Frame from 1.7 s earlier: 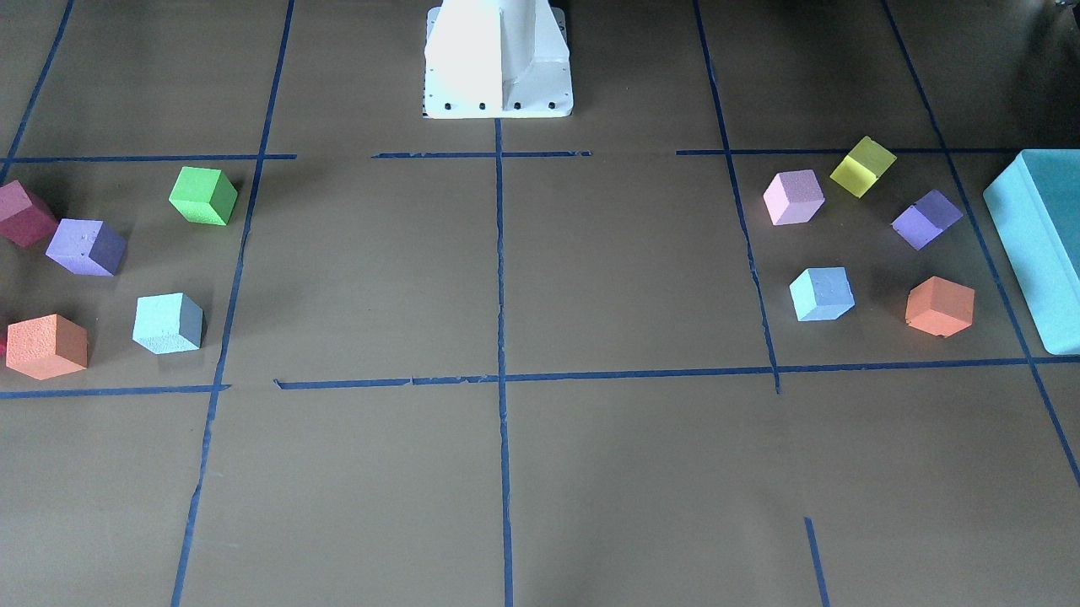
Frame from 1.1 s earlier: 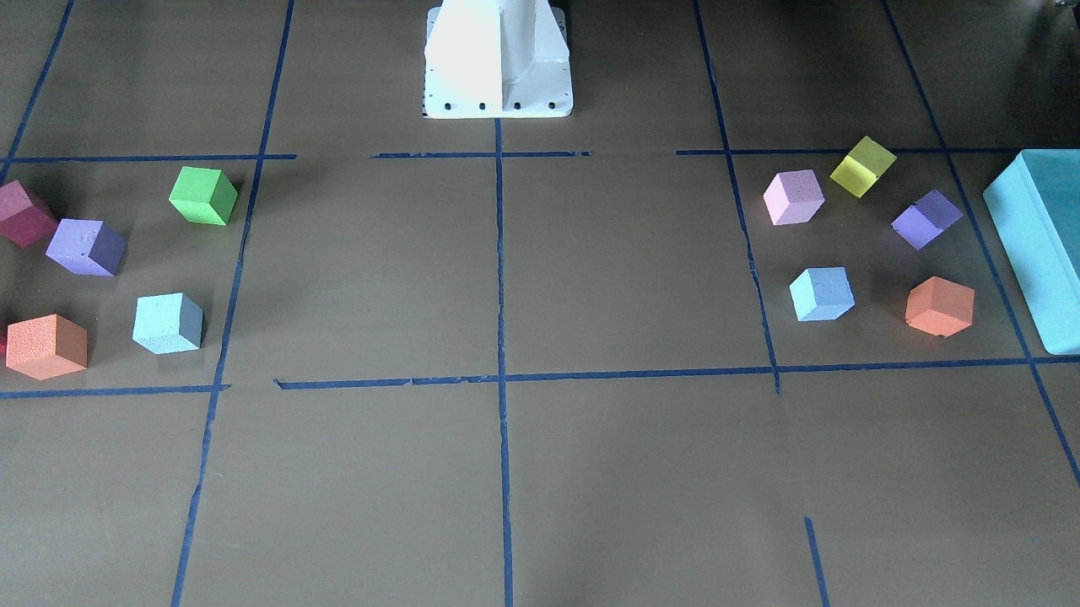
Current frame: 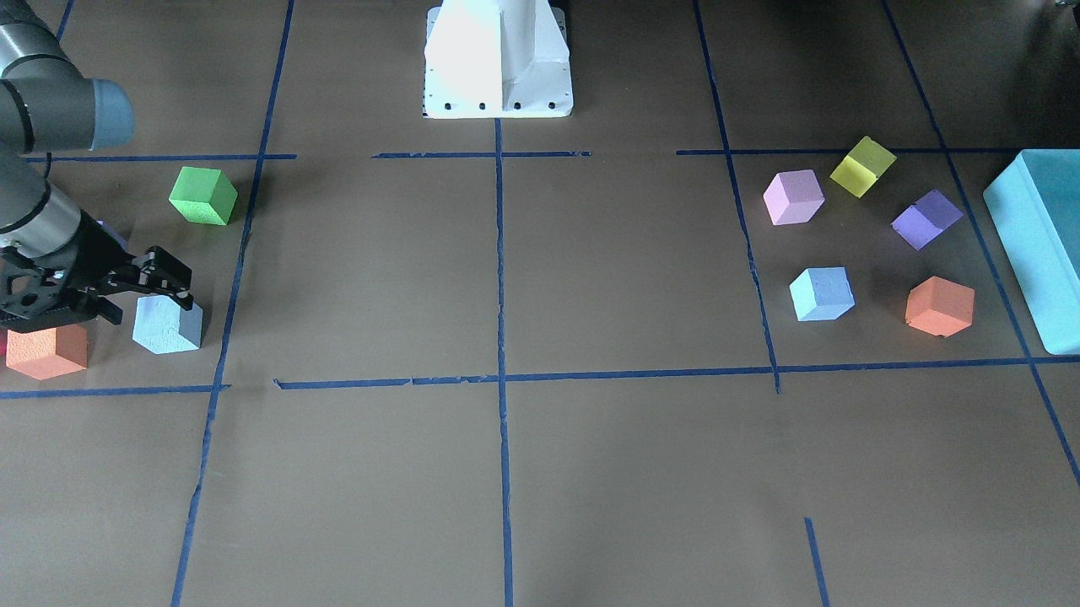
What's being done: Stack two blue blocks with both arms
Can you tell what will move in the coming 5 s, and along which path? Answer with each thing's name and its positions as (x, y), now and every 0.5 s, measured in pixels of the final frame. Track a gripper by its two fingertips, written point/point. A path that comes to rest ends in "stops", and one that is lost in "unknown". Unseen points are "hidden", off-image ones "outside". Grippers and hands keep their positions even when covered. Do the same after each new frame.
light blue block: (167, 322) (167, 322) (190, 317) (227, 308) (340, 298) (491, 288) (493, 293) stops
robot's left gripper: outside outside outside outside outside/(1078, 207) outside/(1078, 205) outside/(1062, 205) (974, 248)/(916, 230) (902, 267)/(843, 256) (854, 287)/(796, 284) (853, 293)/(800, 292)
robot's right gripper: (196, 309)/(130, 322) (201, 322)/(135, 332) (199, 330)/(137, 338) (219, 324)/(179, 331) (406, 289)/(367, 293) (507, 298)/(469, 297) (506, 308)/(470, 305) (523, 299)/(463, 297) (399, 282)/(333, 283) (267, 276)/(201, 283) (256, 279)/(189, 285)

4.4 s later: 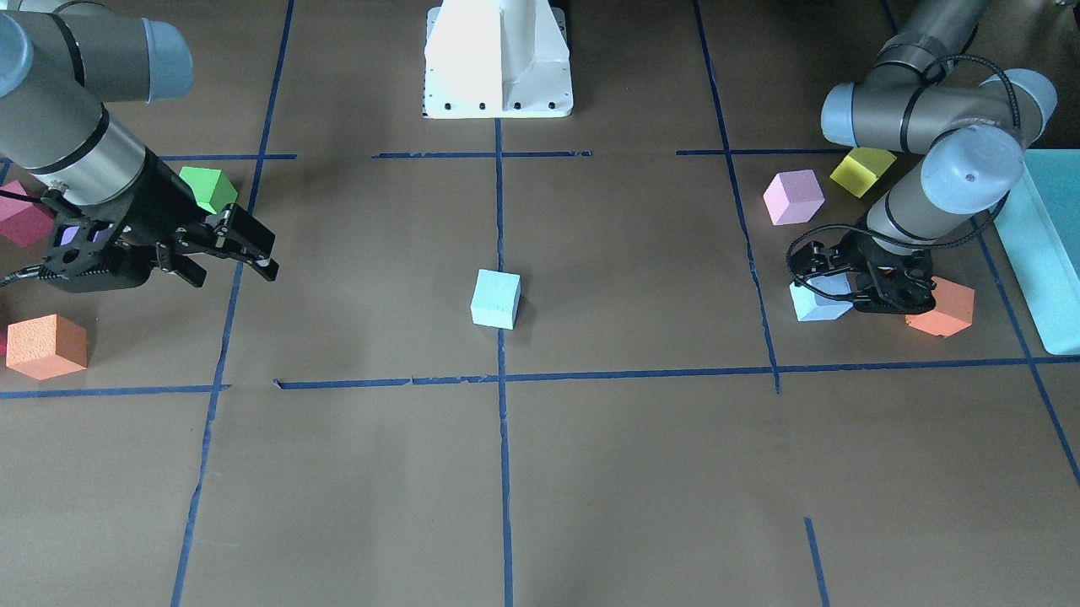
light blue block: (822, 293) (803, 293) (784, 293) (748, 292) (654, 285) (559, 279) (504, 276) (499, 277) stops
robot's left gripper: (854, 286)/(797, 283) (854, 292)/(799, 291) (834, 295)/(797, 293) (751, 291)/(717, 287) (615, 267)/(582, 258) (534, 271)/(501, 262) (517, 280)/(485, 273) (512, 277)/(480, 271) stops
robot's right gripper: (271, 275)/(205, 282) (256, 279)/(190, 285) (253, 281)/(186, 287) (165, 284)/(96, 290) (97, 285)/(25, 292) stops

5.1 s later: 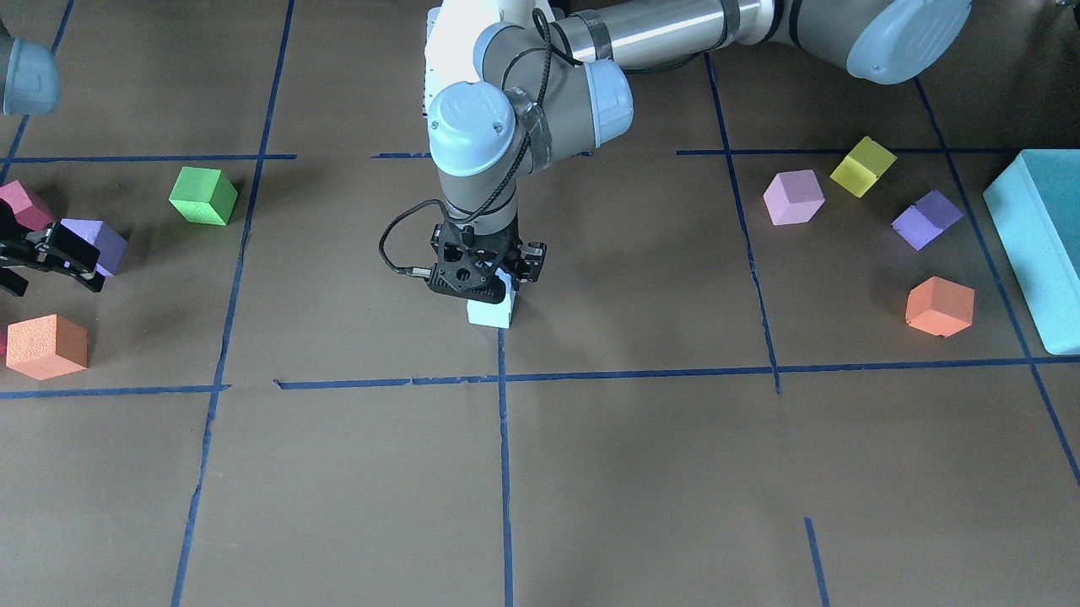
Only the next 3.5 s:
robot's left gripper: (512, 284)/(474, 277) (526, 276)/(461, 263) (696, 274)/(618, 255) (1003, 296)/(926, 267) outside outside outside outside
robot's right gripper: (99, 287)/(28, 292) (101, 288)/(30, 293) (61, 291)/outside outside outside outside stops

